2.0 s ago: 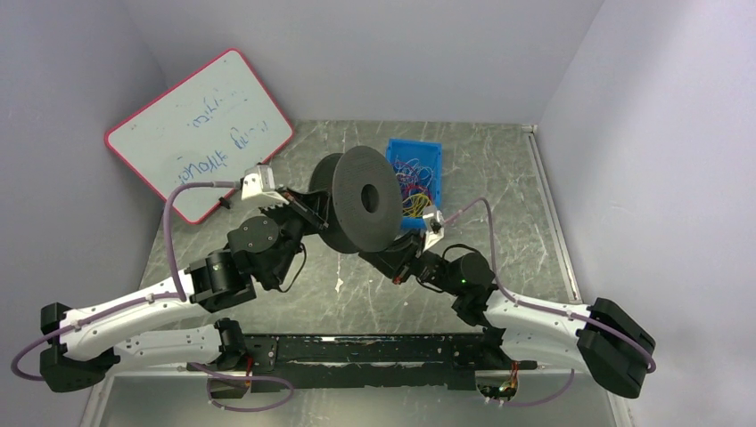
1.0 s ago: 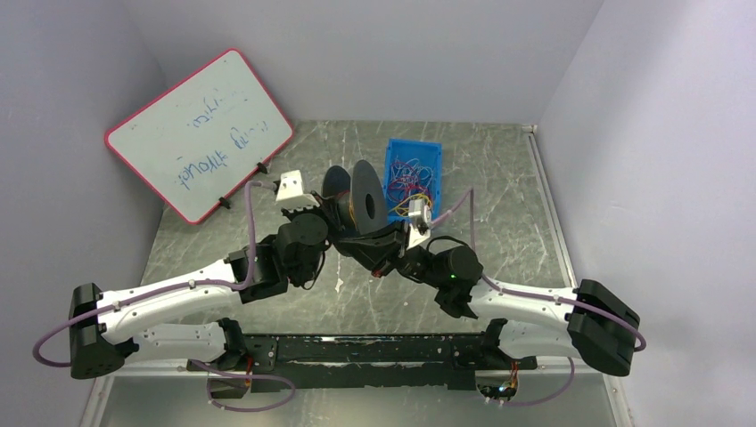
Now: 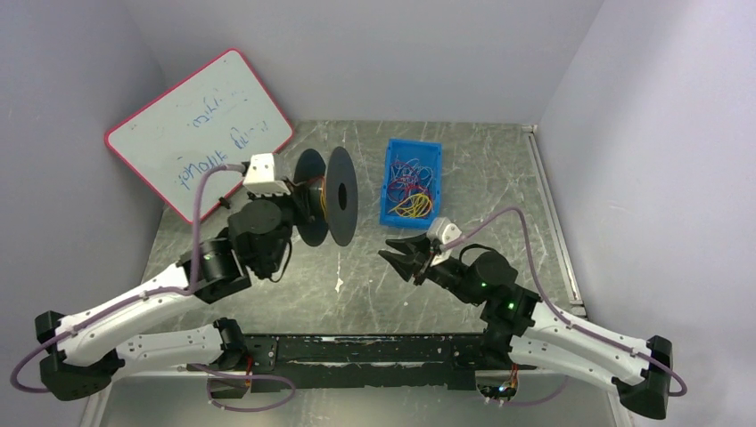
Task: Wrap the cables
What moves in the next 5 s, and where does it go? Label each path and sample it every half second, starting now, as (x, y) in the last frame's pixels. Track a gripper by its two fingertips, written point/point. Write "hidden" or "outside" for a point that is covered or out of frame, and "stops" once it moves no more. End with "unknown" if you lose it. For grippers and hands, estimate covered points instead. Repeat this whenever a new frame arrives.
black spool: (326, 197) (307, 212) (307, 242) (315, 255) (320, 252) (323, 240) (333, 217) (337, 195) (335, 187) (336, 187) (339, 193)
orange-yellow cable: (326, 197) (306, 211) (307, 240) (315, 251) (319, 249) (322, 238) (331, 217) (336, 198) (334, 191) (336, 191) (339, 196)
robot's left gripper: (302, 182)/(303, 182) (286, 189)/(286, 189) (292, 215)/(293, 216) (308, 228)/(308, 228) (309, 229)/(309, 229) (305, 214)/(305, 214) (311, 196)/(311, 196) (316, 182)/(317, 182) (312, 180)/(313, 180) (313, 183)/(314, 183) (320, 192)/(321, 192)
robot's right gripper: (379, 250)/(384, 242) (375, 253)/(388, 237) (360, 259)/(372, 235) (355, 269)/(363, 243) (353, 262)/(355, 256) (351, 271)/(351, 271) (348, 263)/(348, 263) (346, 241)/(346, 241) (334, 234)/(334, 234) (326, 225)/(326, 225) (327, 221)/(327, 221)

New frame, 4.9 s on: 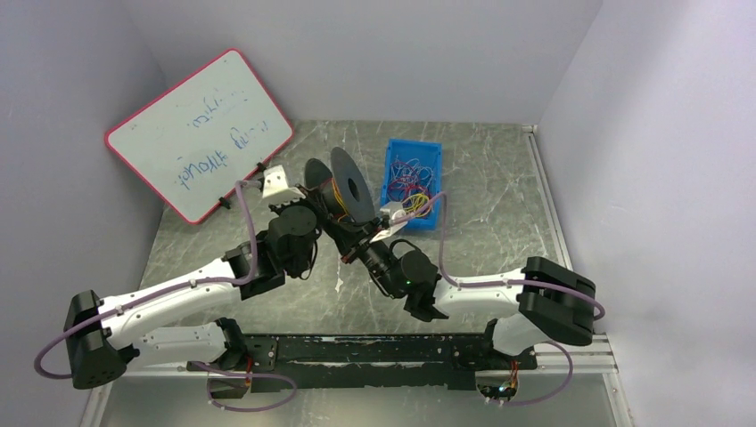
black spool: (339, 192) (339, 197) (341, 198) (346, 206) (351, 216) (350, 217) (341, 209) (338, 209) (339, 213) (343, 216) (346, 216)
orange-yellow cable: (339, 195) (340, 202) (342, 204) (346, 210) (351, 217) (349, 219) (341, 214) (339, 215) (340, 219) (345, 222) (347, 222)
robot's left gripper: (319, 189)/(319, 189) (321, 196)/(321, 196) (324, 198)/(325, 198) (324, 195)/(325, 195) (332, 204)/(333, 204) (330, 200)/(330, 200) (319, 194)/(319, 194) (308, 196)/(309, 196) (315, 205)/(316, 205) (320, 210)/(321, 209) (324, 214)/(326, 211)
robot's right gripper: (327, 220)/(327, 220) (326, 220)/(326, 220) (325, 221)/(330, 219) (329, 227)/(339, 222) (324, 238)/(334, 229) (343, 239)/(353, 230) (369, 244)/(382, 234) (376, 255)/(392, 245) (379, 261)/(395, 251) stops

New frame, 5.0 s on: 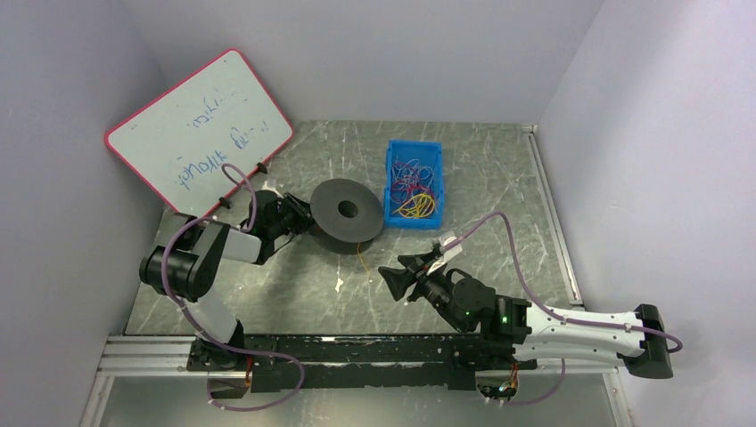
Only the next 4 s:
robot's left gripper: (324, 214)/(326, 211) (322, 215)/(324, 211) (314, 224)/(319, 217) (305, 234)/(310, 227) (295, 237)/(301, 230) (274, 226)/(287, 215) (256, 203)/(284, 190) (313, 205)/(345, 213) (311, 193)/(342, 212)
robot's right gripper: (380, 266)/(397, 256) (380, 267)/(397, 257) (378, 268)/(396, 258) (377, 269)/(395, 258) (377, 267)/(398, 256) (396, 243)/(422, 238) (400, 237)/(432, 238) (408, 225)/(442, 229) (419, 220)/(454, 223)

